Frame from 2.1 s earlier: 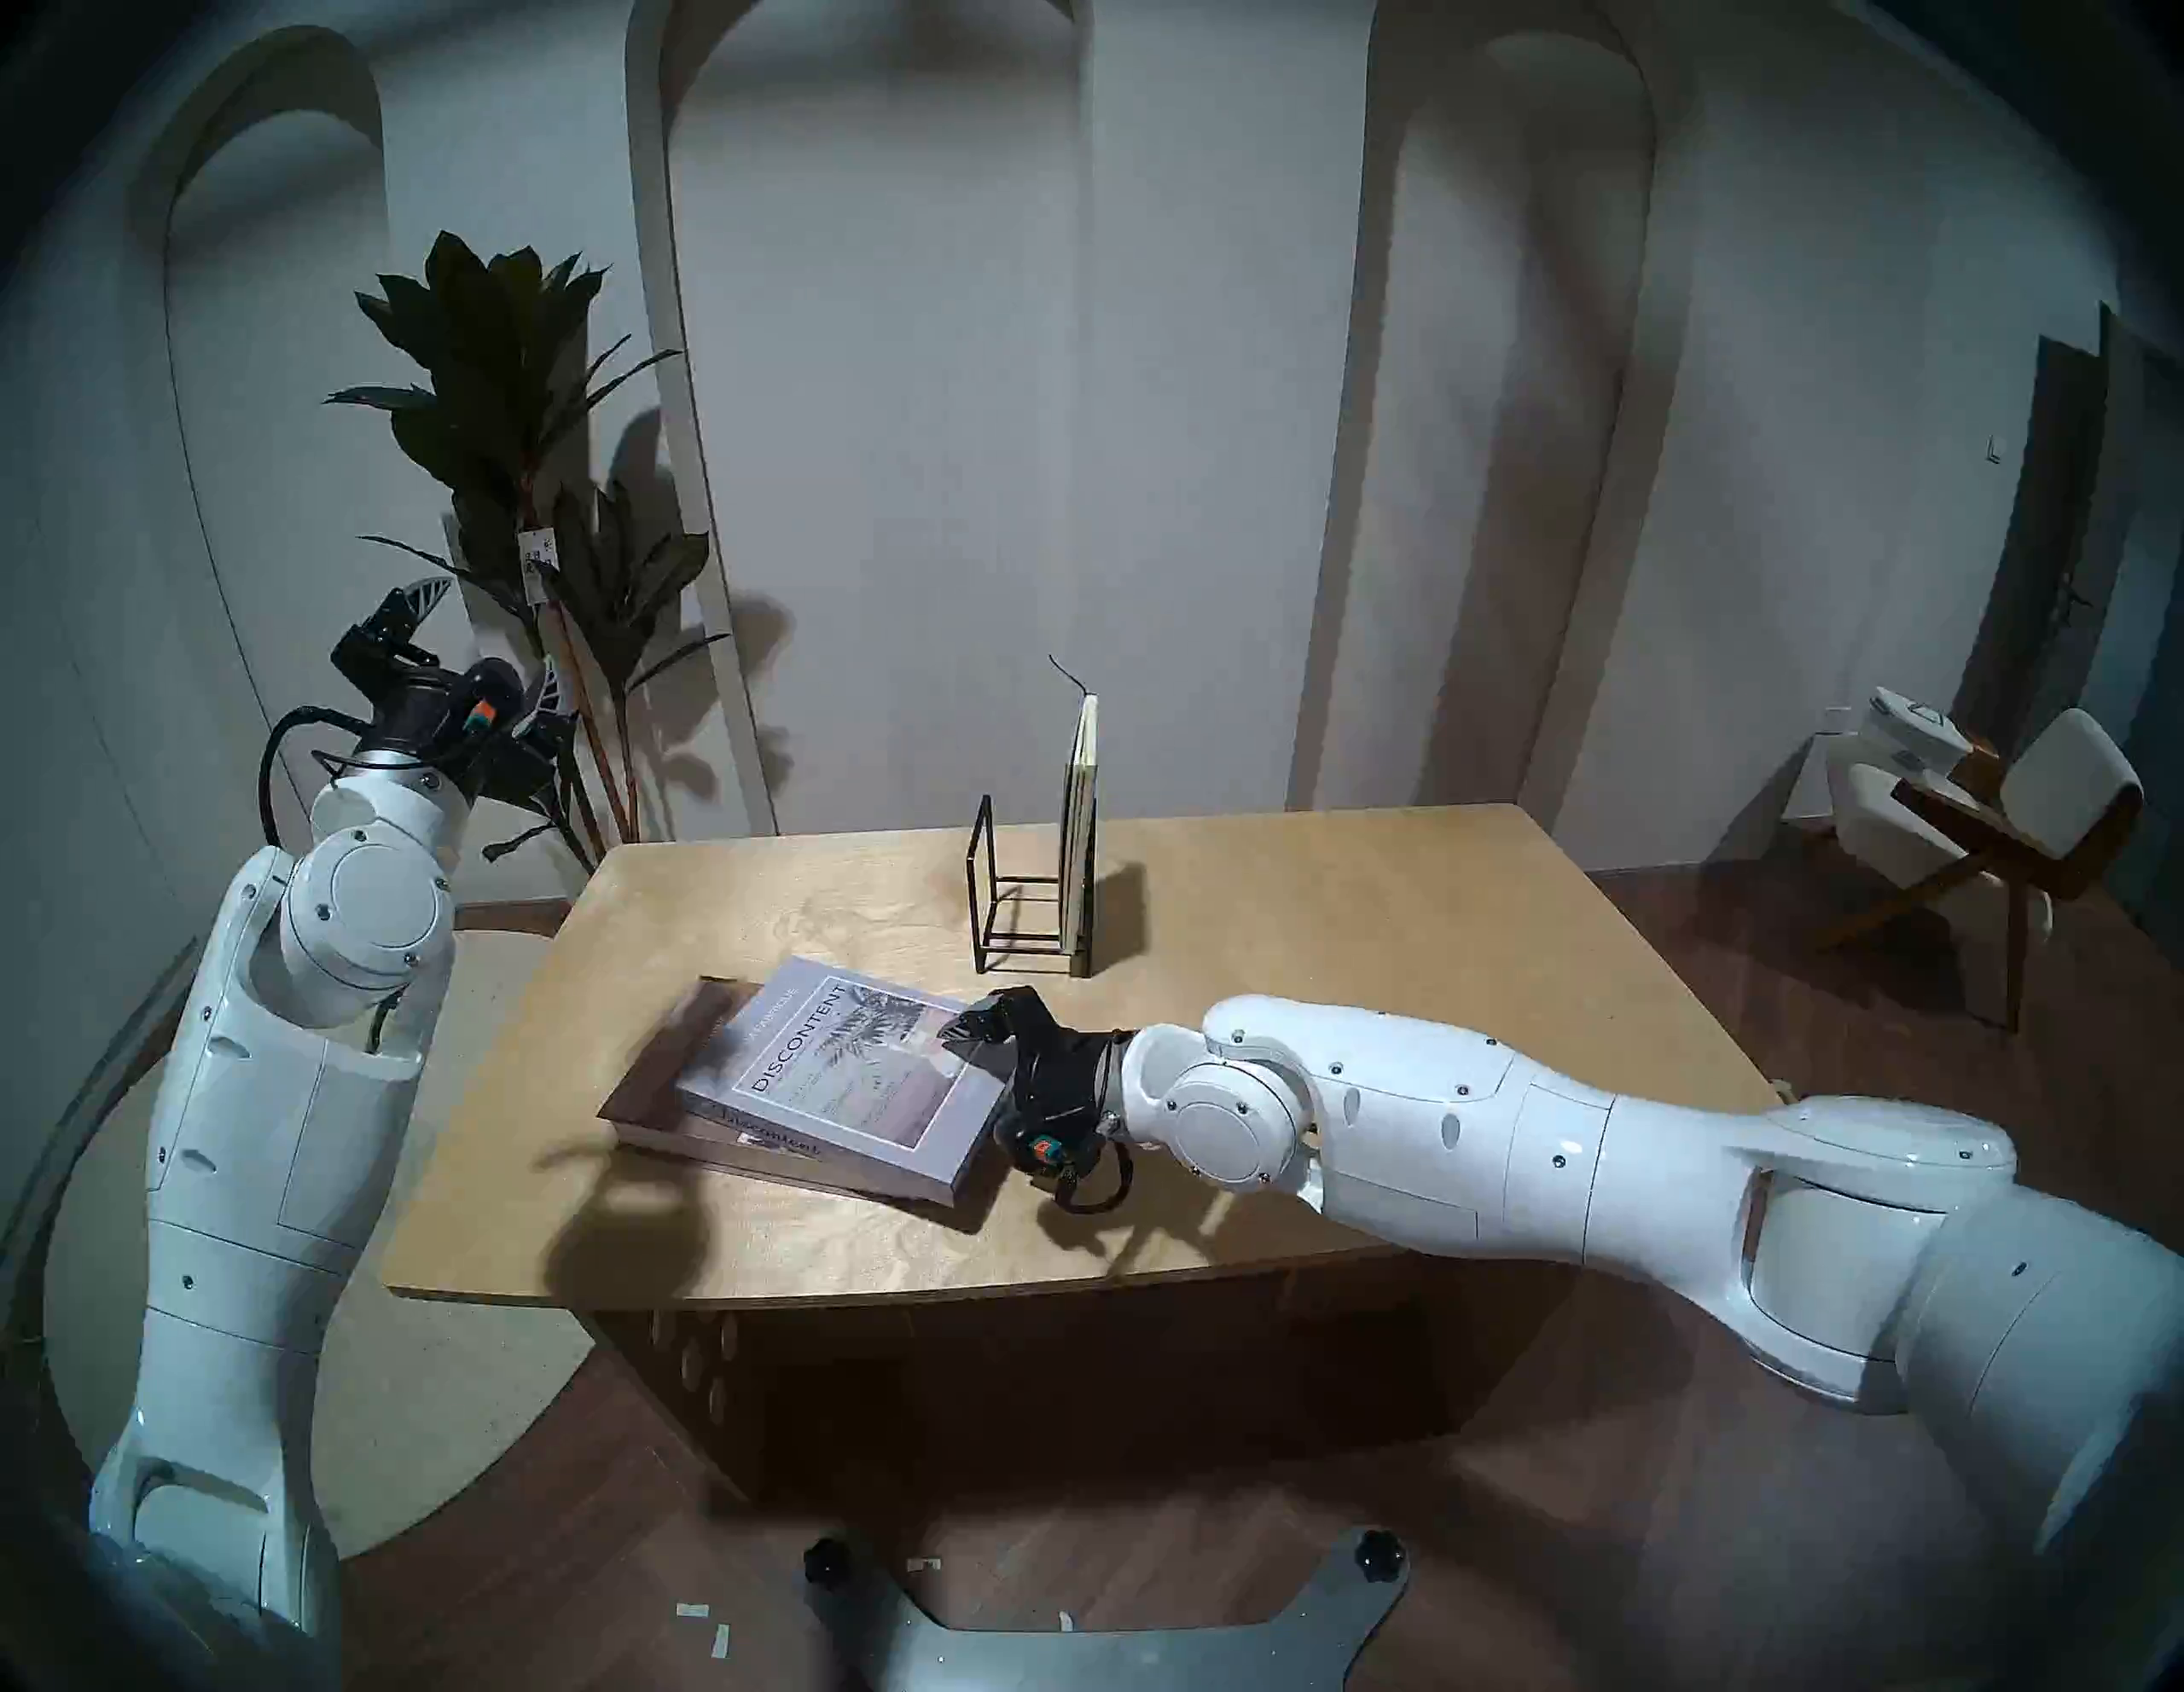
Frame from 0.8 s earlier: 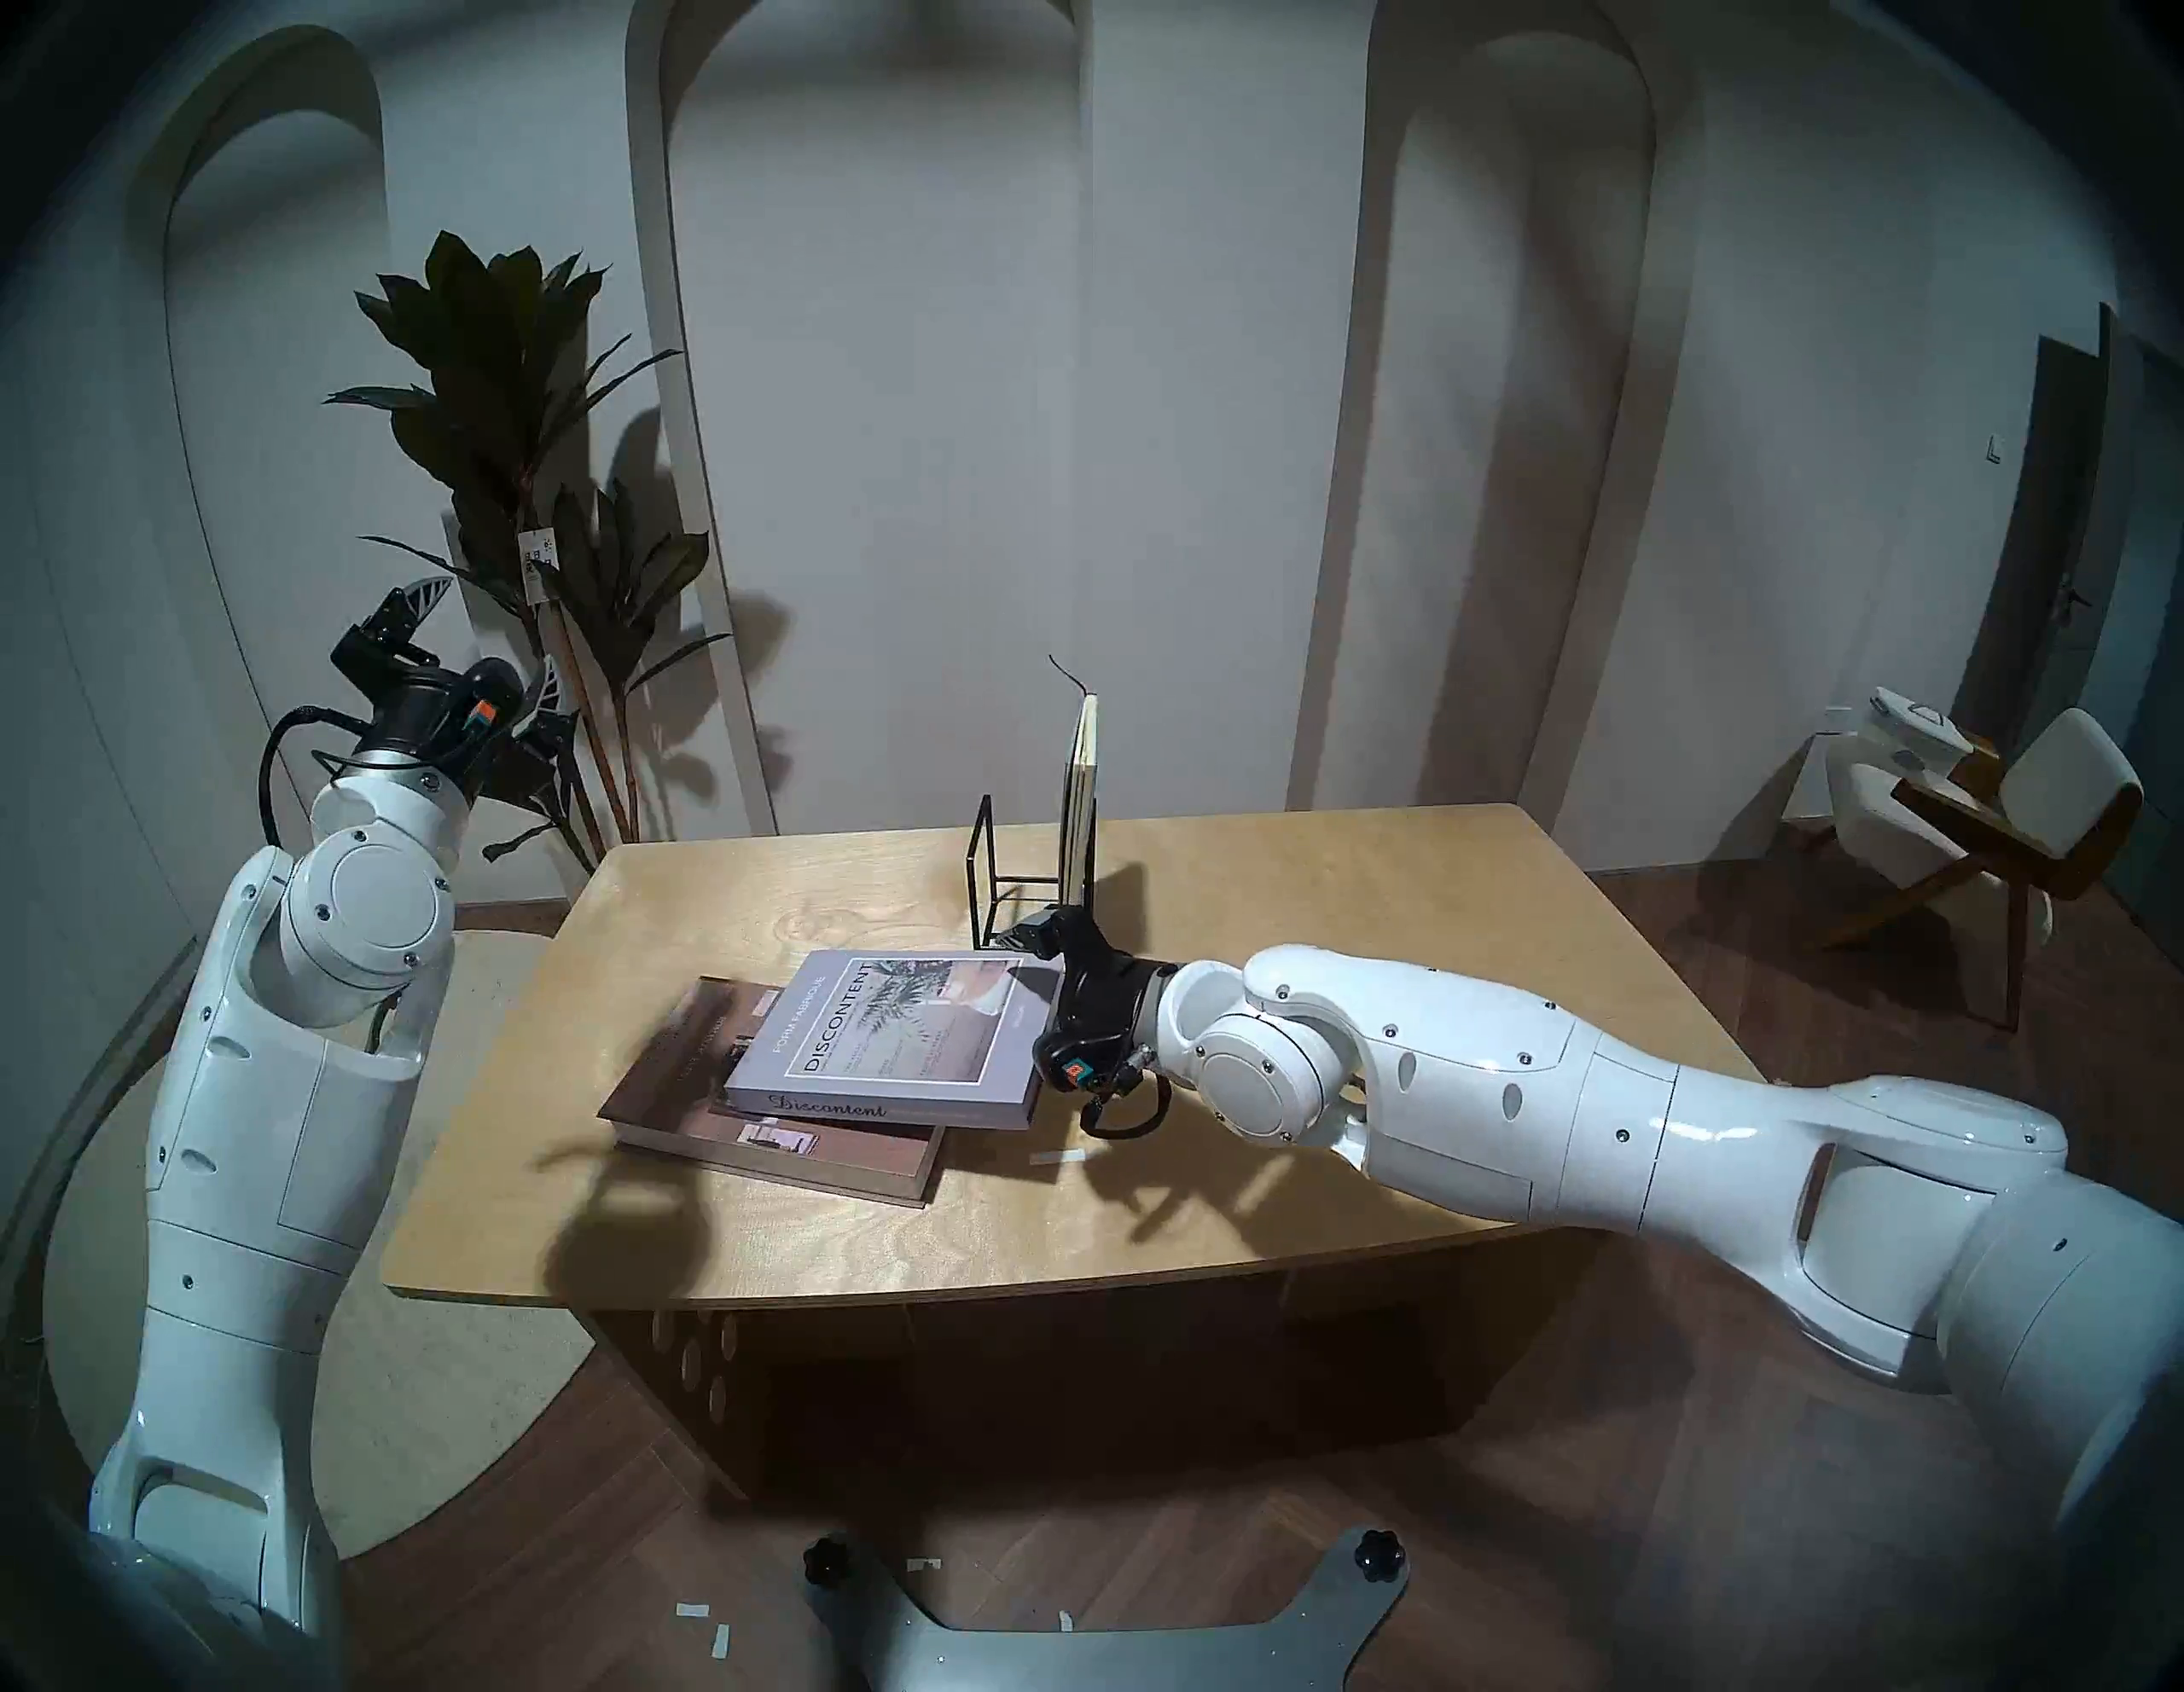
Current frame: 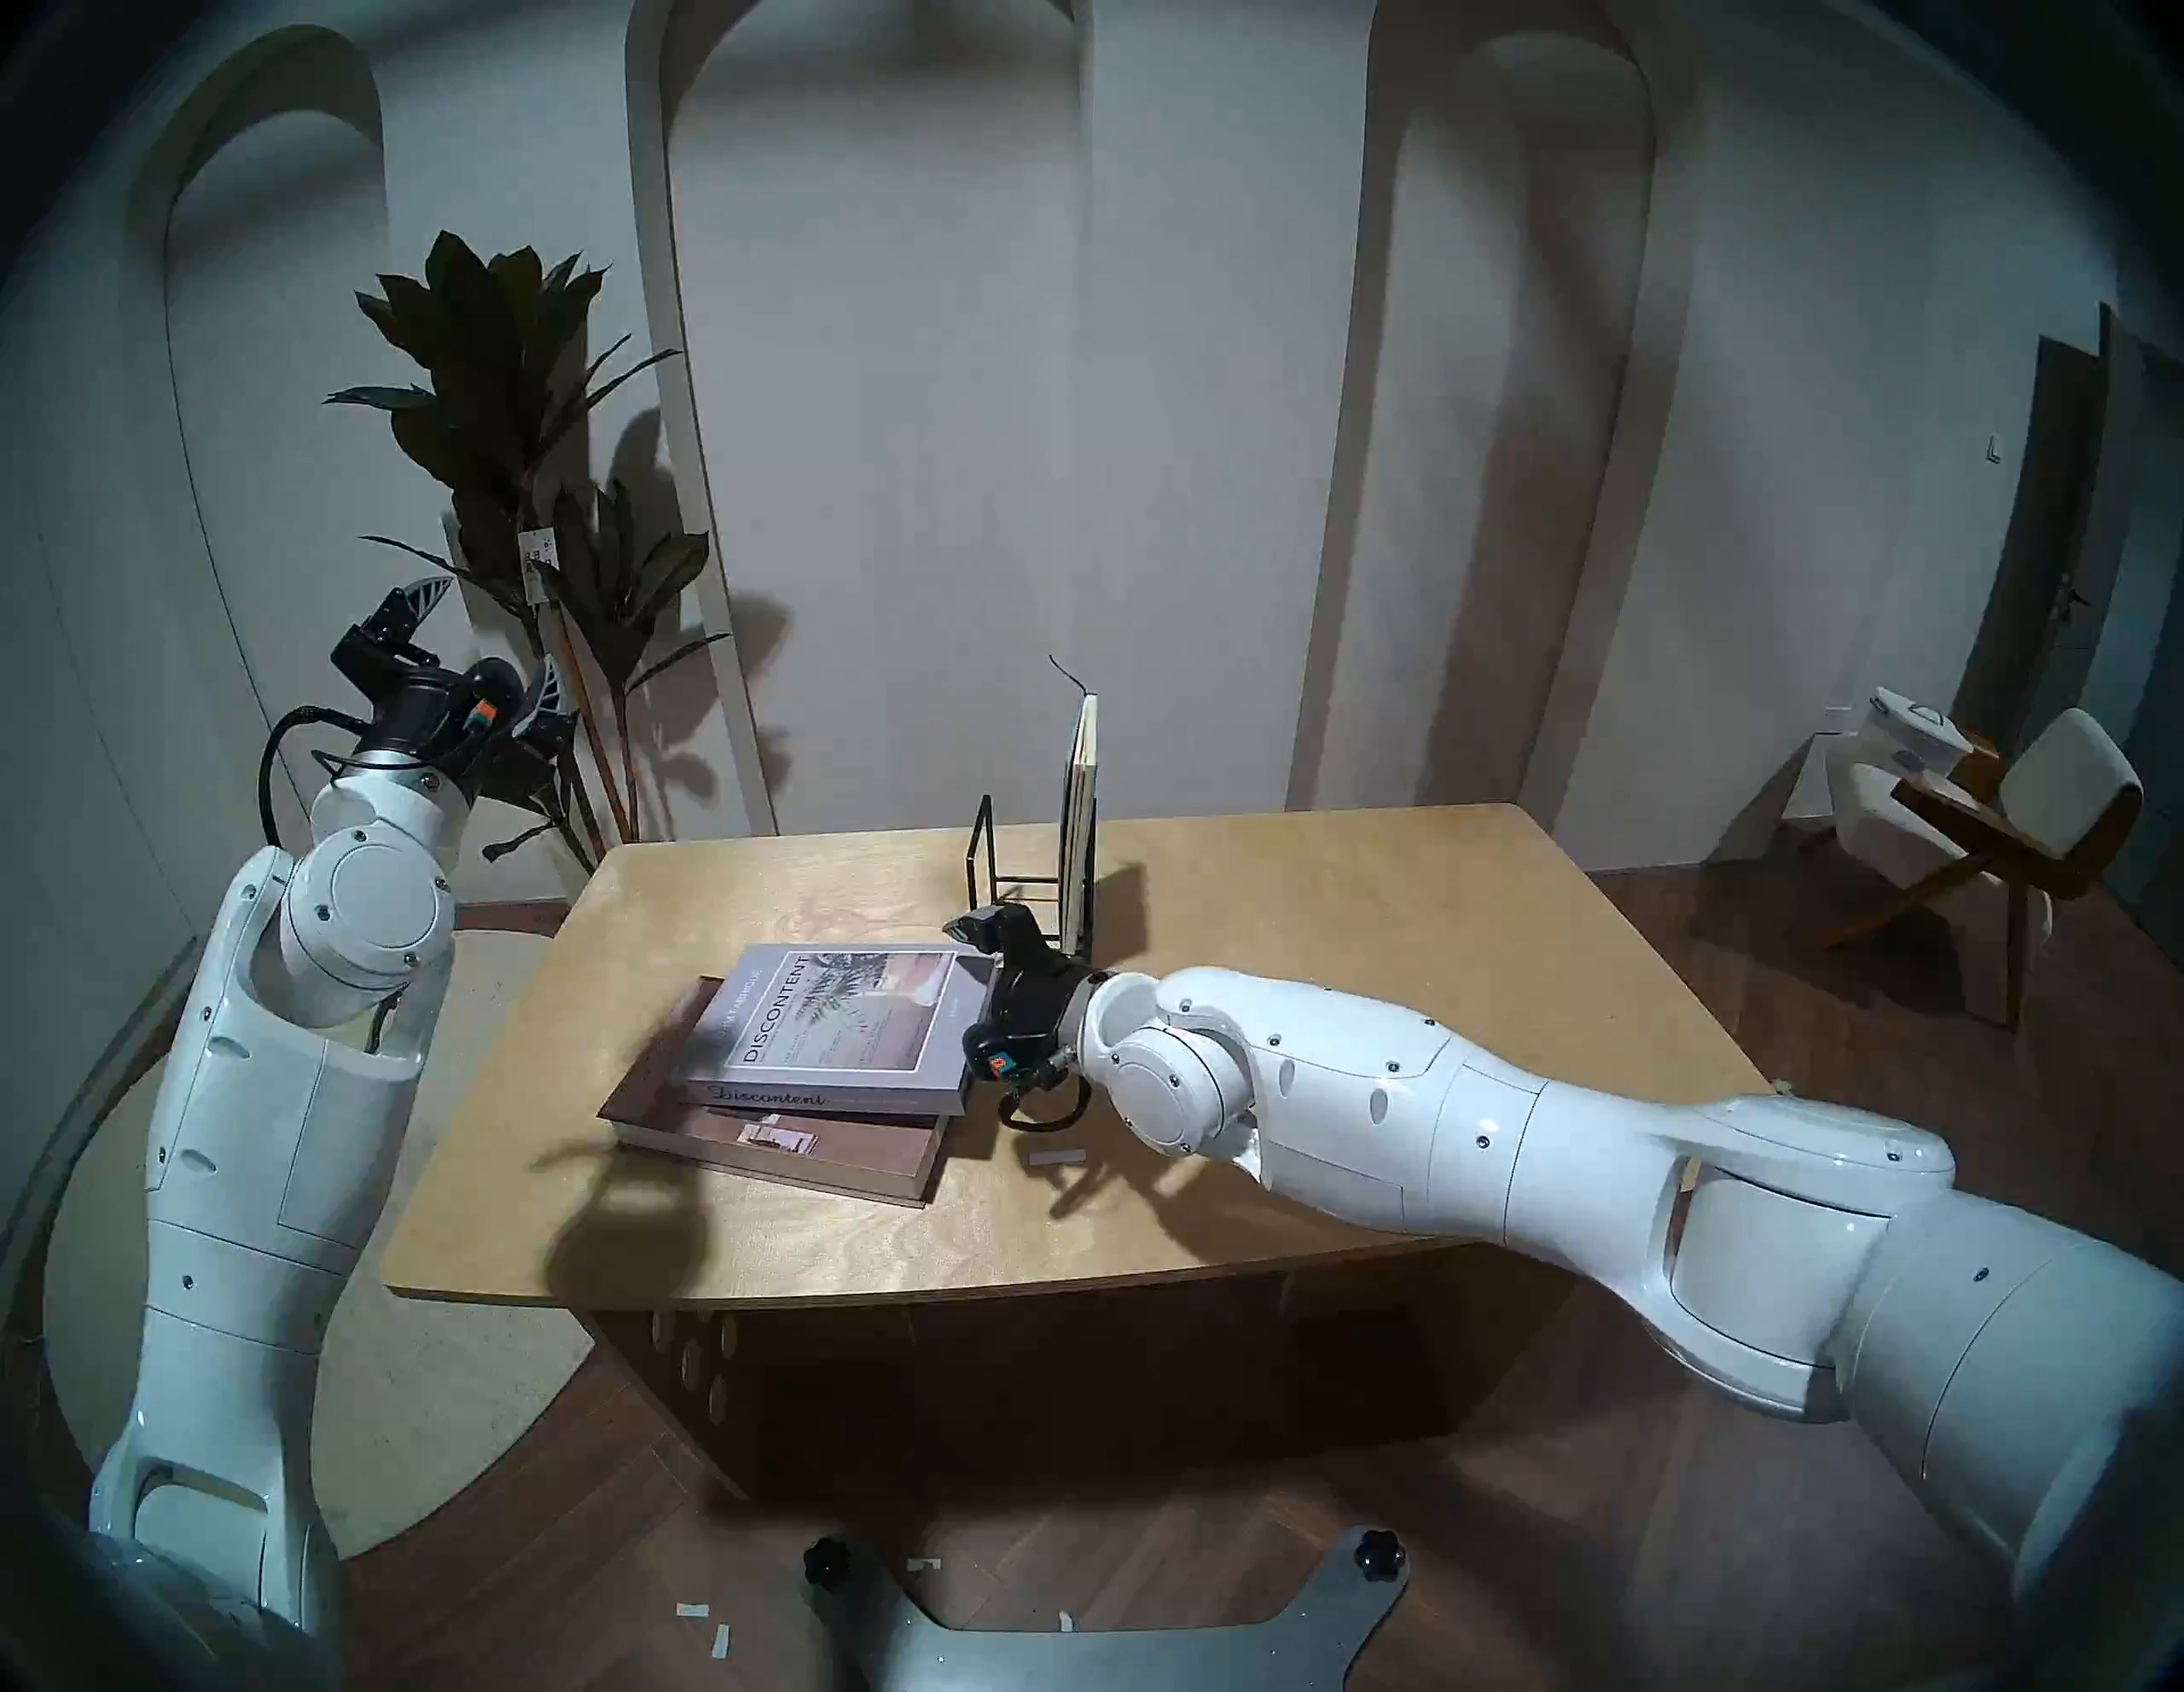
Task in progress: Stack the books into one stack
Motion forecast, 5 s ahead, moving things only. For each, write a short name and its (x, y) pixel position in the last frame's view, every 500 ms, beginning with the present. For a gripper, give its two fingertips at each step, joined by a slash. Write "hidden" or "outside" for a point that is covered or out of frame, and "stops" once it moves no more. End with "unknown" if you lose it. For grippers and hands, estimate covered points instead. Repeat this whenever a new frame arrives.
lavender hardcover book: (836, 1023) (846, 1057) (863, 1054) (836, 1057) (853, 1054) (846, 1027) (788, 1030) (811, 1045) (808, 1030) (788, 1019) (803, 1032)
robot's right gripper: (939, 931)/(959, 1014) (943, 991)/(976, 1077) (966, 983)/(1001, 1068) (913, 1007)/(967, 1074) (911, 1016)/(979, 1069) (902, 986)/(977, 1024) (837, 987)/(912, 1025) (867, 1052)/(950, 1073) (859, 1009)/(939, 1024) (815, 971)/(890, 1014) (883, 939)/(934, 1021)

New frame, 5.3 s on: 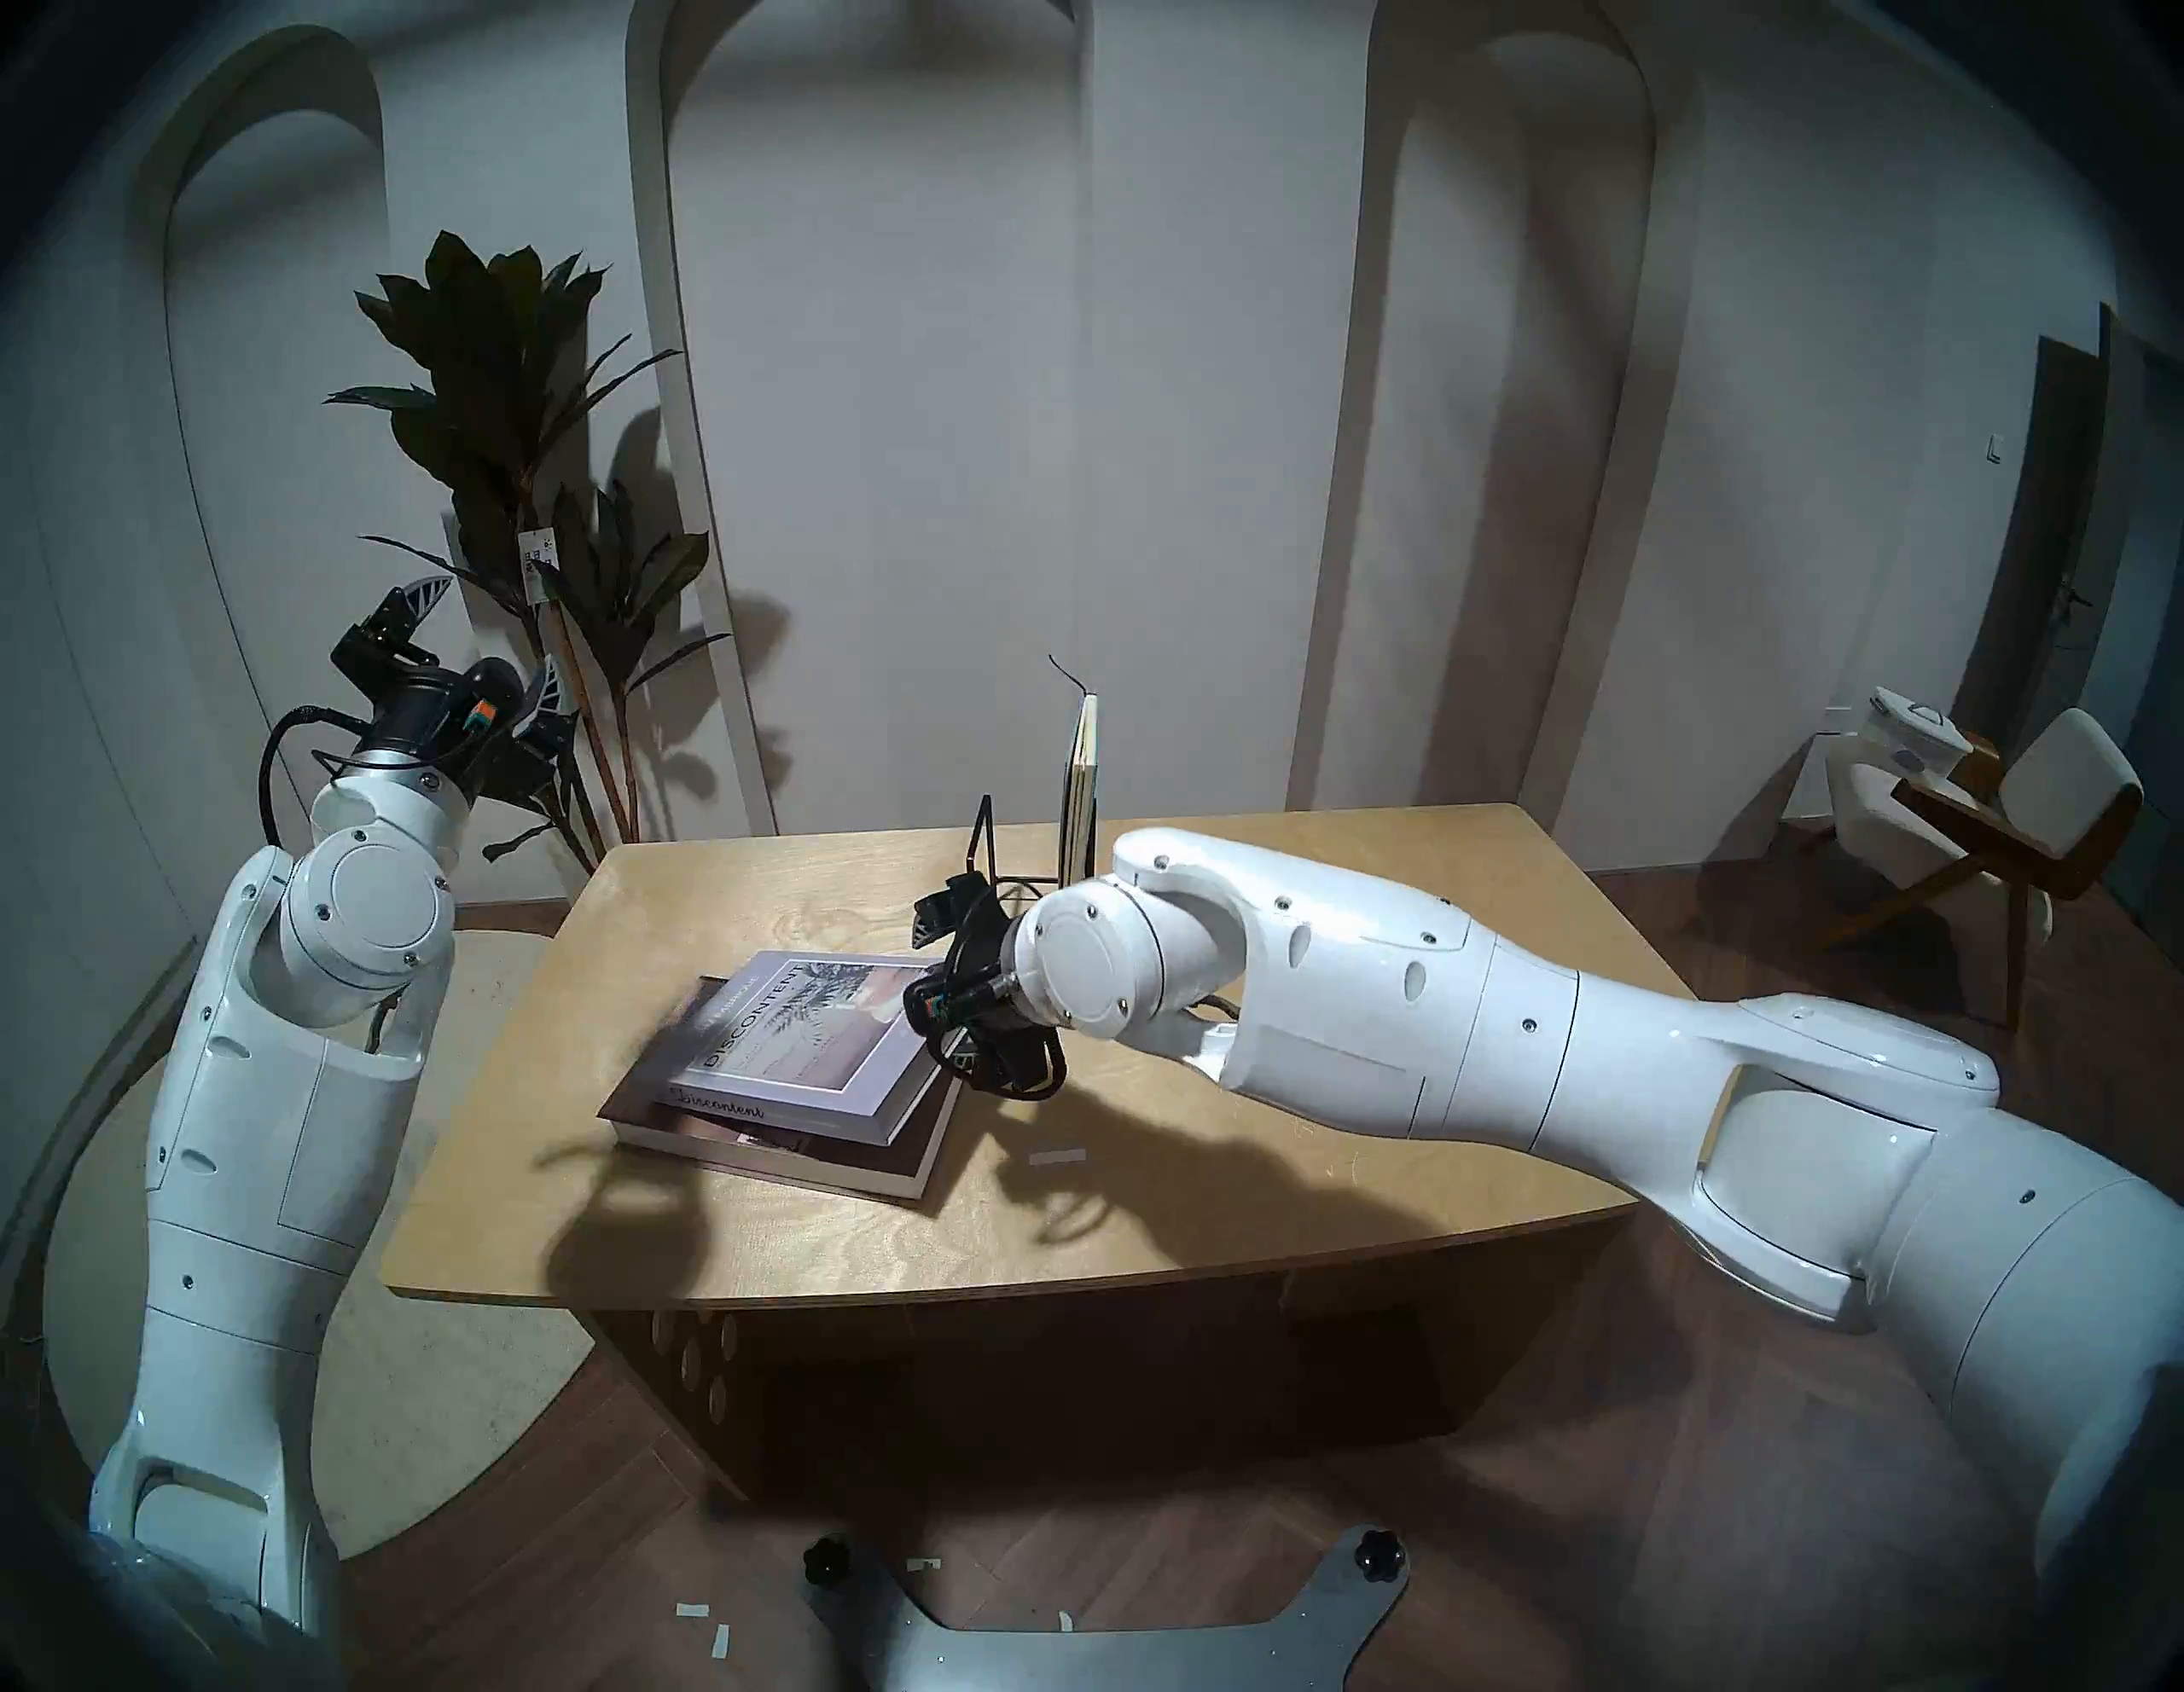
robot's left gripper: (449, 582)/(543, 657) (449, 582)/(543, 657) (449, 582)/(543, 657) (449, 582)/(543, 657) (449, 585)/(543, 660) (510, 585)/(599, 665) (751, 664)/(819, 749) (917, 649)/(960, 745) (1048, 652)/(1049, 747) (1121, 691)/(1088, 768) (1157, 730)/(1099, 784)
robot's right gripper: (909, 948)/(942, 1043) (951, 985)/(957, 1081) (968, 893)/(943, 978) (1023, 729)/(980, 814) (1228, 577)/(1157, 645) (1451, 678)/(1373, 718) (1612, 849)/(1532, 867) (1658, 918)/(1578, 922) (1669, 959)/(1590, 954) (1699, 992)/(1621, 977) (1738, 916)/(1662, 897)

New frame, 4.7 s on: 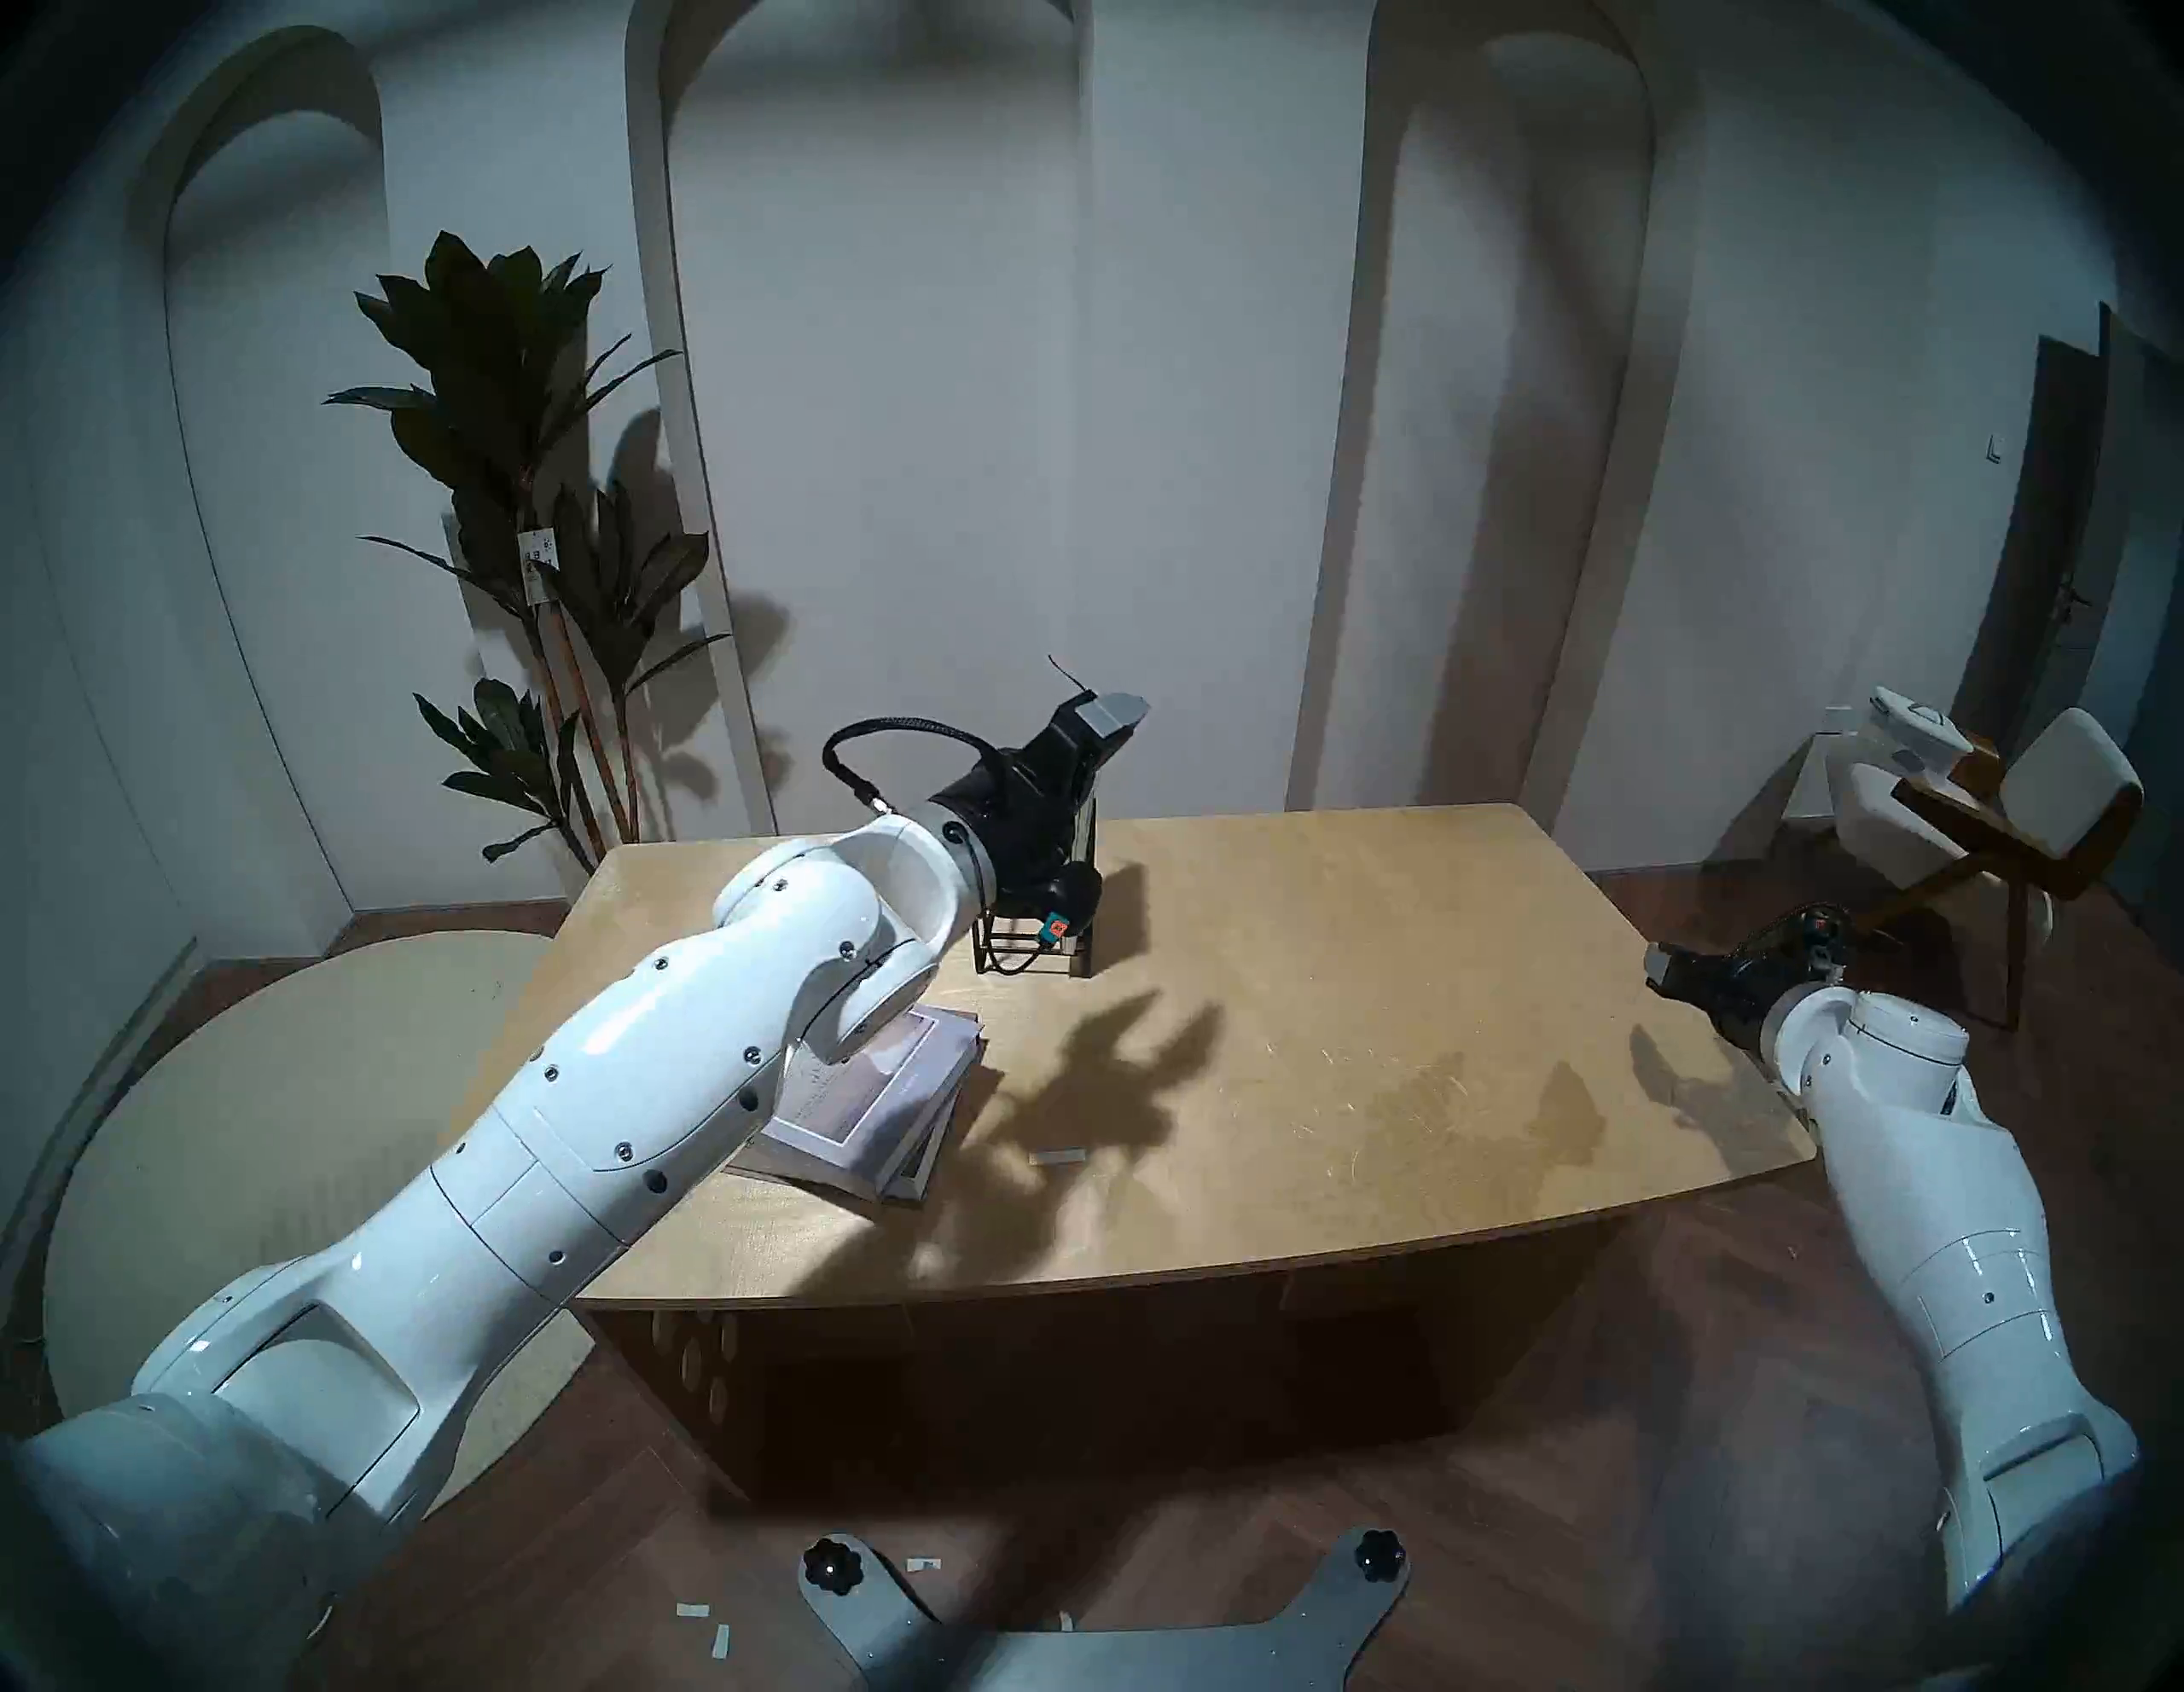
blue notebook: (1078, 829) (1078, 829) (1078, 829) (1078, 829) (1077, 825) (1068, 808) (1095, 730) (1085, 604) (990, 478) (891, 449) (822, 501)
robot's left gripper: (1145, 707)/(1100, 775) (1151, 745)/(1086, 788) (1115, 755)/(1036, 770) (1147, 780)/(1065, 763) (1127, 758)/(1048, 732) (1082, 734)/(1066, 731) (1107, 655)/(1092, 654) (1092, 529)/(1075, 527) (996, 407)/(978, 404) (902, 374)/(883, 365) (842, 456)/(825, 440)
robot's right gripper: (1722, 966)/(1645, 948) (1742, 894)/(1667, 873) (1750, 869)/(1677, 847) (1770, 857)/(1700, 833) (1798, 852)/(1731, 830) (1811, 858)/(1744, 839) stops

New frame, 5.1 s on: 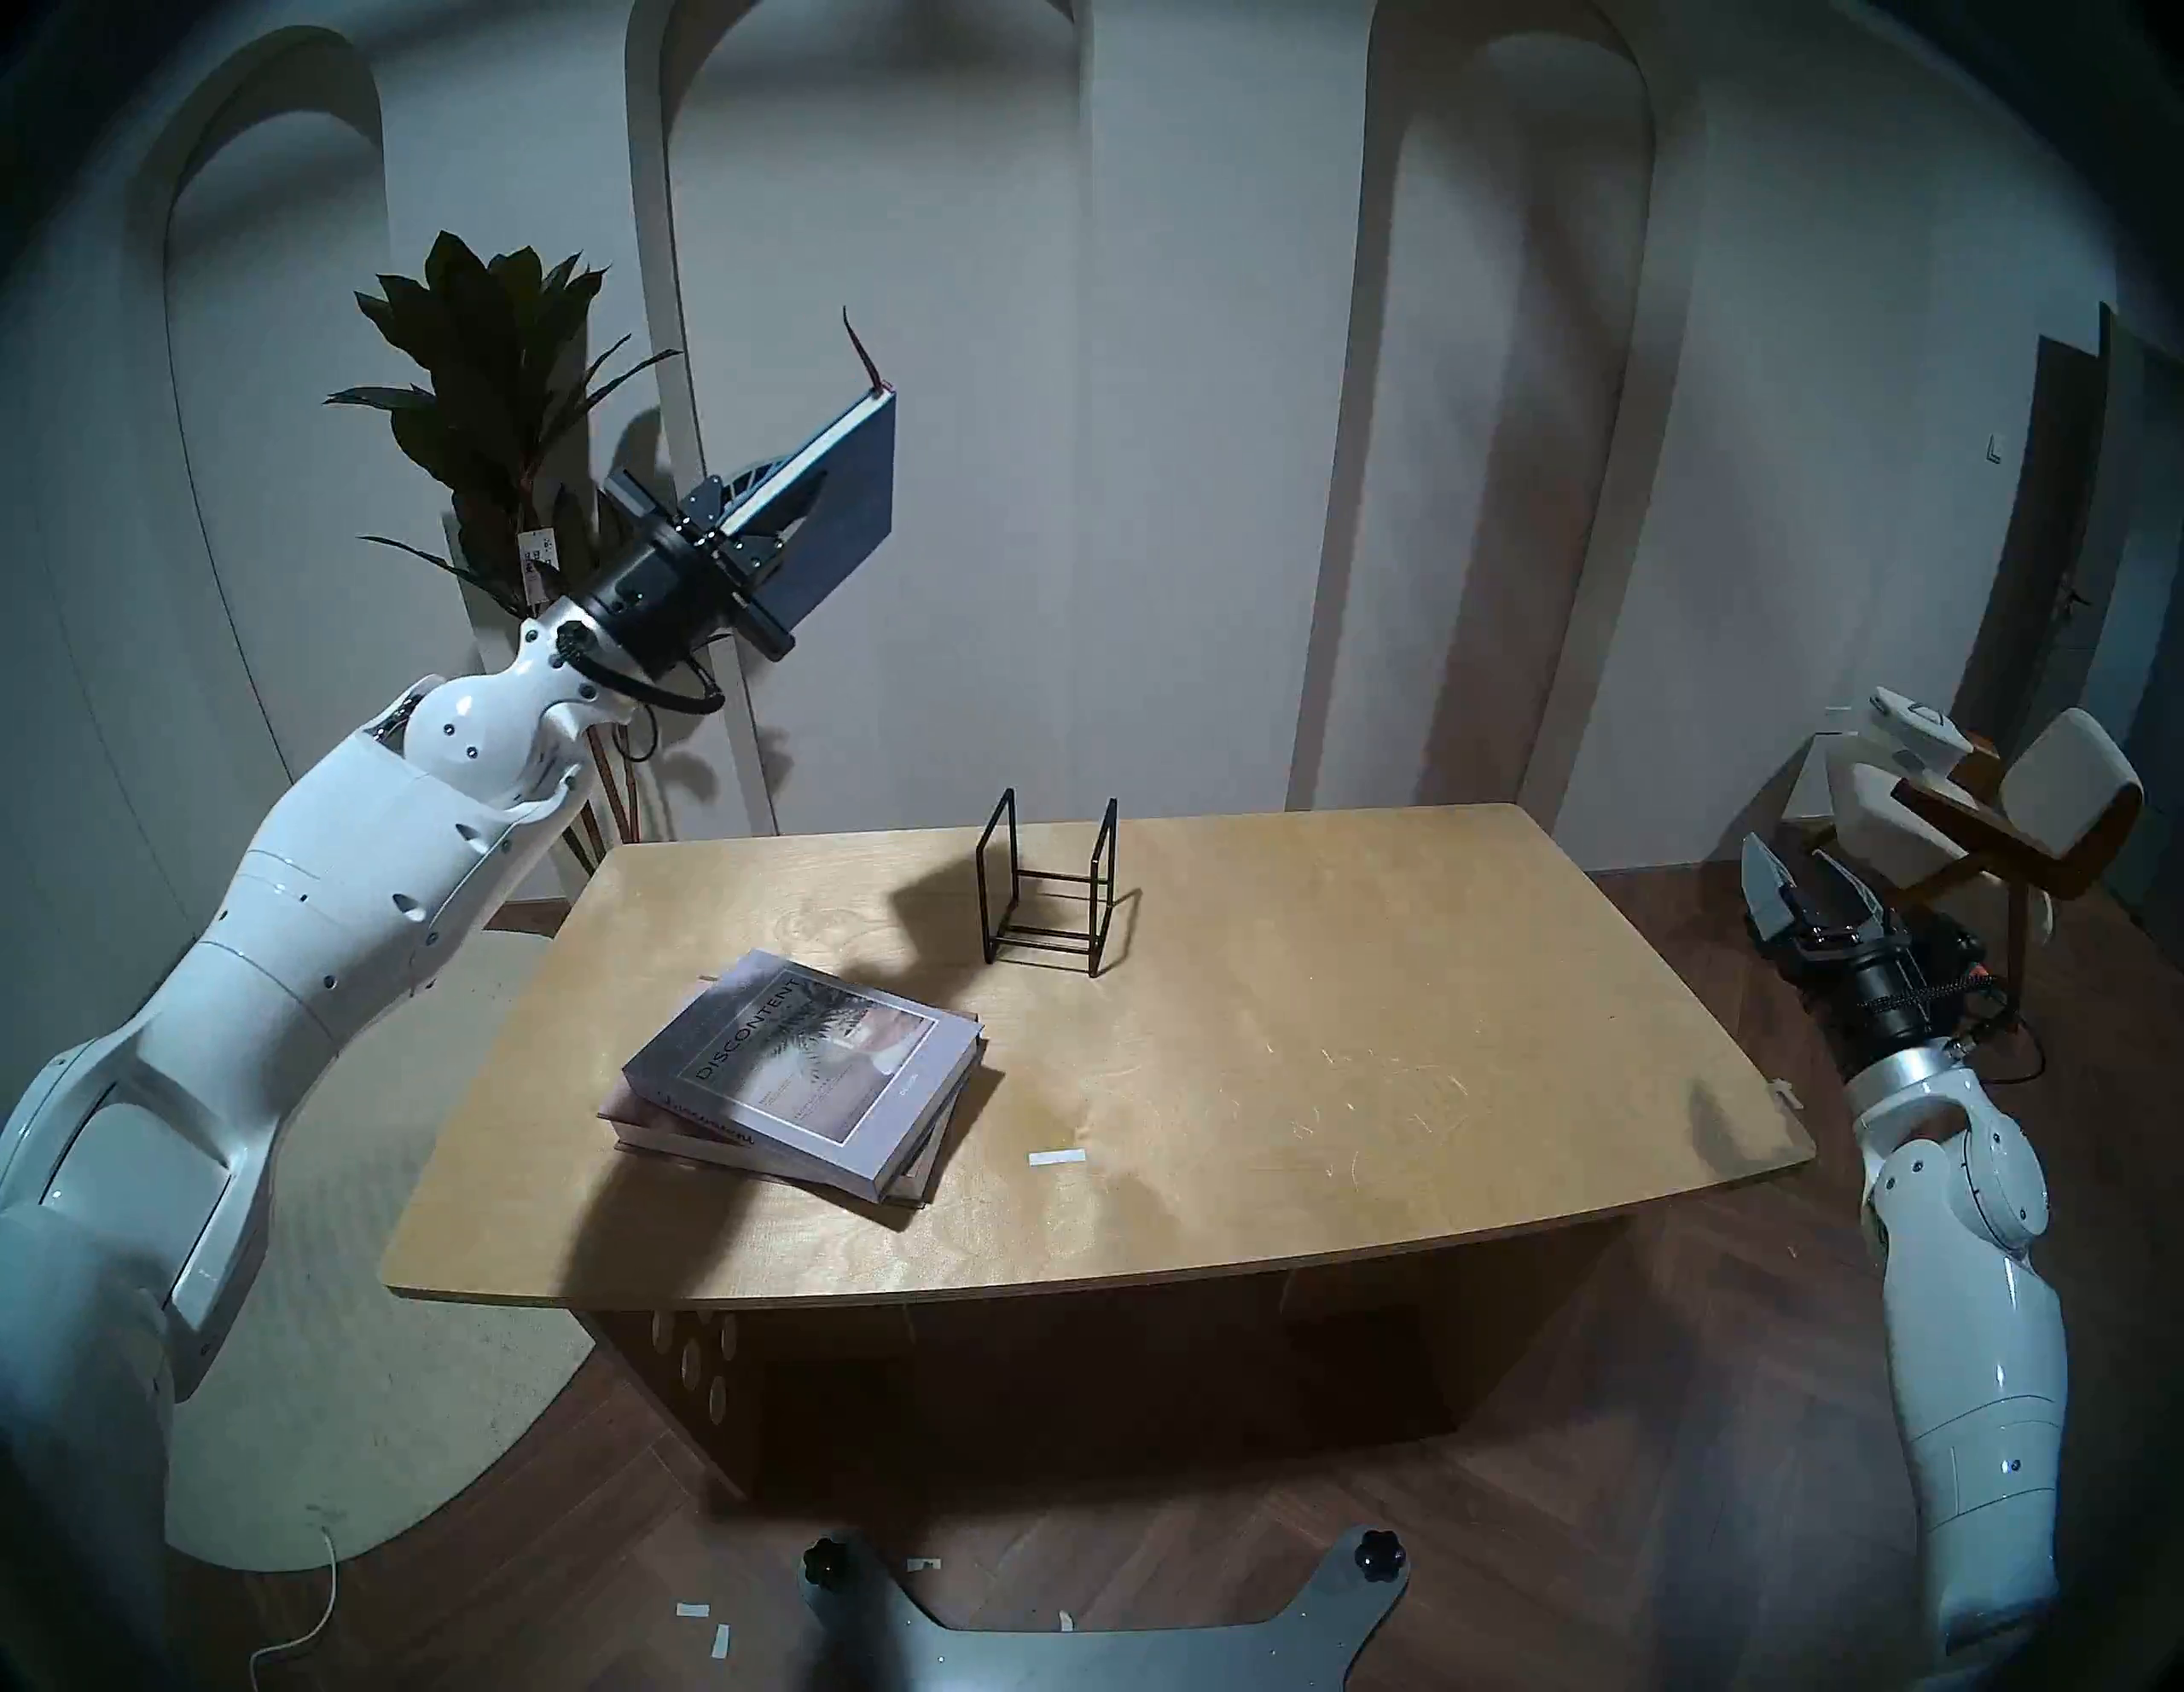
blue notebook: (809, 515) (784, 593) (738, 680) (690, 768) (697, 836) (703, 904) (715, 957) (738, 986) (761, 1016) (775, 1036) (775, 1043)
robot's left gripper: (829, 472)/(812, 455) (794, 569)/(779, 548) (790, 669)/(776, 646) (701, 770)/(689, 746) (695, 824)/(683, 800) (719, 895)/(708, 873) (736, 956)/(727, 935) (778, 999)/(770, 978) (749, 1080)/(741, 1060) (802, 1095)/(797, 1074) (789, 1155)/(776, 1041)
robot's right gripper: (1813, 851)/(1748, 835) (1754, 866)/(1686, 854) (1736, 862)/(1665, 851) (1741, 850)/(1669, 840) stops

